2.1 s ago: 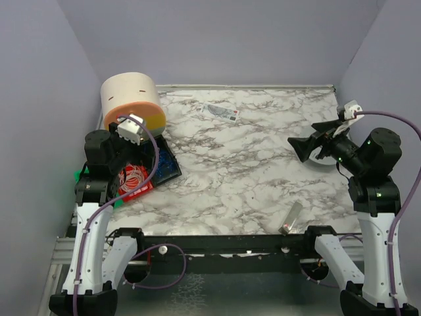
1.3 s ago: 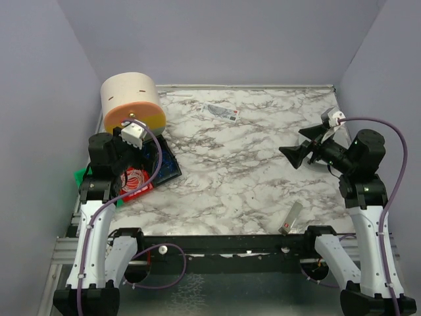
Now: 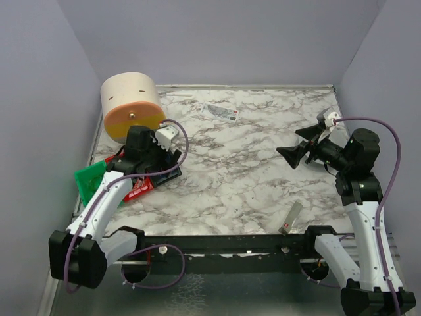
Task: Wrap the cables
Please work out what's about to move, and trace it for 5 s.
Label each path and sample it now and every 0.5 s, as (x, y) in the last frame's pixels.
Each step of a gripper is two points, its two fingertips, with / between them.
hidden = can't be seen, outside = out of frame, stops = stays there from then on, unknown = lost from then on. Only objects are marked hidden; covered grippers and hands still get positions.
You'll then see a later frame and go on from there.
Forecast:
thin blue cable: (161, 162) (161, 162) (161, 162) (161, 162) (162, 161) (166, 150) (181, 116) (189, 98) (170, 88) (157, 83) (155, 84)
robot's left gripper: (156, 152)/(174, 165) (157, 154)/(173, 167) (160, 157)/(173, 168) (161, 159)/(173, 169) (166, 165)/(167, 166) (164, 140)/(164, 140) (179, 72)/(179, 72) (240, 75)/(240, 75) (208, 27)/(208, 27) outside (122, 6)/(122, 6)
robot's right gripper: (278, 147)/(295, 131) (278, 147)/(295, 131) (278, 148)/(295, 131) (278, 148)/(295, 131) (278, 148)/(295, 131) (278, 148)/(294, 132) (276, 148)/(293, 133) (275, 149)/(291, 133) (247, 154)/(255, 137) (193, 147)/(201, 134) (165, 152)/(171, 142)

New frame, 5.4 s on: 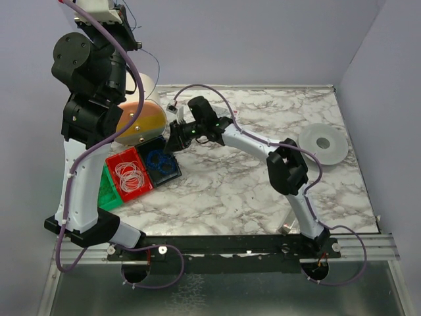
thin blue cable: (154, 86) (180, 129) (207, 173) (204, 169) (197, 159) (195, 157) (195, 157) (197, 156) (203, 153) (244, 136) (257, 124)
robot's left gripper: (121, 5)/(121, 5) (93, 11)/(93, 11) (69, 0)/outside (101, 12)/(103, 12) (111, 23)/(113, 22) (117, 32)/(120, 31) (125, 48)/(129, 47) (126, 58)/(130, 58) (126, 61)/(131, 61) (138, 75)/(147, 75) (140, 79)/(159, 81)
robot's right gripper: (164, 152)/(165, 151) (202, 108)/(202, 108) (309, 41)/(312, 41) (241, 111)/(256, 96) (219, 146)/(230, 138) (221, 155)/(231, 149) (222, 165)/(228, 159) (223, 163)/(223, 163) (262, 137)/(262, 137) (361, 101)/(361, 101) (366, 119)/(367, 119)

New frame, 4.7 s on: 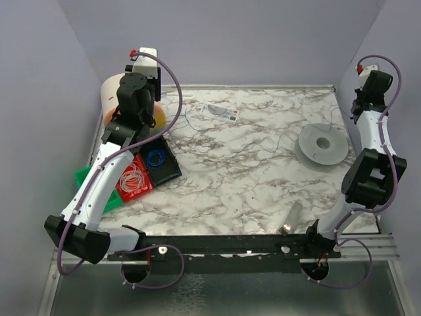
robot's left gripper: (139, 77)/(151, 78) (142, 79)/(161, 81) (150, 85)/(175, 92) (181, 84)/(200, 96) (179, 95)/(193, 108) (172, 104)/(183, 117) (177, 109)/(183, 118) (179, 111)/(182, 116) (181, 114)/(181, 114) (188, 75)/(188, 75) (216, 67)/(216, 67)
robot's right gripper: (378, 104)/(378, 104) (362, 115)/(363, 114) (297, 116)/(311, 106) (282, 119)/(296, 114) (291, 120)/(308, 114) (293, 119)/(310, 114) (293, 119)/(309, 114) (293, 120)/(309, 115) (293, 120)/(310, 115) (293, 121)/(309, 117) (290, 124)/(306, 118)

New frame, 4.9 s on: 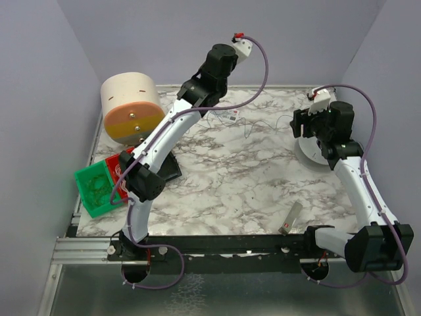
thin blue cable: (259, 122) (261, 126) (263, 131) (263, 135) (262, 139) stops
robot's left gripper: (208, 61)/(208, 61) (243, 87)/(243, 87) (254, 117)/(254, 117) (254, 137)/(254, 137) (247, 150)/(247, 150) (237, 159)/(237, 159) stops
robot's right gripper: (291, 123)/(307, 117) (281, 132)/(294, 123) (271, 155)/(280, 135) (270, 161)/(277, 139) (273, 145)/(285, 128) (292, 150)/(311, 138) (303, 149)/(323, 138) (304, 144)/(323, 133) (302, 145)/(323, 134) (302, 162)/(321, 151) (307, 162)/(324, 152)

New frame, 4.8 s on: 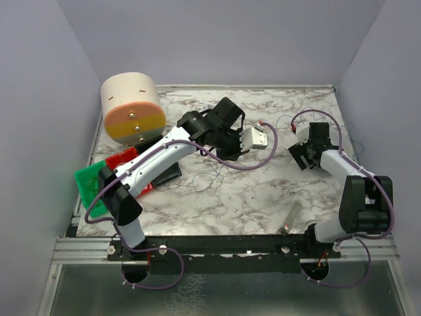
thin blue cable: (264, 141) (264, 141) (264, 141) (263, 141) (265, 136) (268, 130) (272, 129) (276, 129) (276, 128) (276, 128) (272, 117)
light grey spool: (326, 147) (323, 146) (320, 145) (252, 158) (235, 156) (237, 152) (236, 153) stops
robot's left gripper: (236, 161)/(236, 161) (237, 160)/(237, 160) (237, 159)/(237, 159) (237, 160)/(237, 160) (240, 155)/(240, 155) (233, 113)/(233, 113) (247, 88)/(247, 88) (258, 113)/(258, 113) (260, 124)/(260, 124) (248, 101)/(256, 131) (203, 87)/(217, 117)
robot's right gripper: (305, 163)/(324, 152) (312, 155)/(322, 149) (316, 136)/(317, 135) (303, 137)/(308, 135) (280, 145)/(290, 138) (272, 141)/(281, 133) (259, 139)/(263, 124) (248, 137)/(244, 122) (242, 133)/(241, 127) (239, 121)/(239, 121) (216, 85)/(216, 85)

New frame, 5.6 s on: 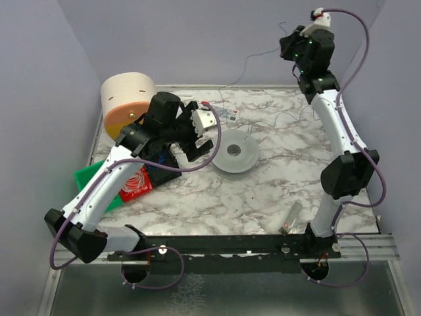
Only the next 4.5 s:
thin blue cable: (266, 99) (280, 106) (294, 114) (299, 117) (298, 117) (296, 117) (293, 117) (290, 117) stops
light grey spool: (234, 152) (234, 152) (234, 152) (234, 152) (235, 152) (234, 152) (228, 152) (222, 152) (220, 155) (220, 160)
robot's left gripper: (200, 126)/(210, 150) (199, 121)/(216, 133) (209, 133)/(225, 139) (209, 142)/(223, 145) (217, 144)/(220, 145) (217, 141)/(220, 142) (218, 136)/(218, 136) (217, 152)/(217, 152) (214, 161)/(214, 161) (214, 147)/(216, 164)
robot's right gripper: (283, 39)/(283, 39) (366, 59)/(366, 59) (351, 102)/(351, 102) (340, 111)/(340, 111) (339, 113)/(339, 113) (334, 114)/(334, 114) (316, 120)/(316, 120) (299, 128)/(299, 128) (285, 140)/(285, 140) (282, 142)/(282, 142)

